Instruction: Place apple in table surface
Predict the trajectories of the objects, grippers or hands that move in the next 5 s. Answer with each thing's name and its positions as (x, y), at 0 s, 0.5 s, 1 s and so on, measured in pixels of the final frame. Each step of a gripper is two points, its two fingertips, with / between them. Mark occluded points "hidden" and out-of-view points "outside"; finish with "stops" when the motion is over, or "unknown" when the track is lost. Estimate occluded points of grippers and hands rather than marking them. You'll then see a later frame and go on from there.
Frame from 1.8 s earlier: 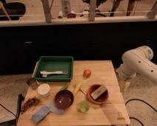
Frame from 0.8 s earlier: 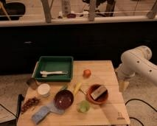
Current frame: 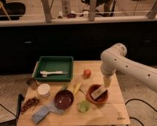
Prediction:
robot's right gripper: (105, 86)/(101, 70) (102, 85)/(97, 69) (100, 83)/(94, 68) (98, 82)/(92, 68) (98, 81)/(91, 67) (98, 80)/(91, 67) (97, 80)/(90, 67) (97, 79)/(89, 67) (97, 79)/(89, 67) (97, 78)/(88, 67) (97, 78)/(88, 67)

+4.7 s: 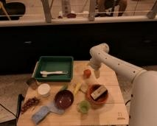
robot's right gripper: (97, 78)/(88, 67) (97, 78)/(87, 67) (96, 78)/(87, 67) (96, 77)/(86, 67) (96, 77)/(86, 67) (96, 77)/(86, 67) (96, 77)/(86, 67) stops

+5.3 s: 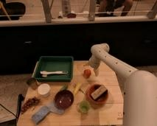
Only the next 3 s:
robot's right gripper: (96, 76)/(84, 68) (96, 76)/(84, 68) (96, 77)/(84, 68) (97, 77)/(85, 69) (97, 77)/(85, 69) (95, 78)/(83, 70) (91, 76)/(85, 73)

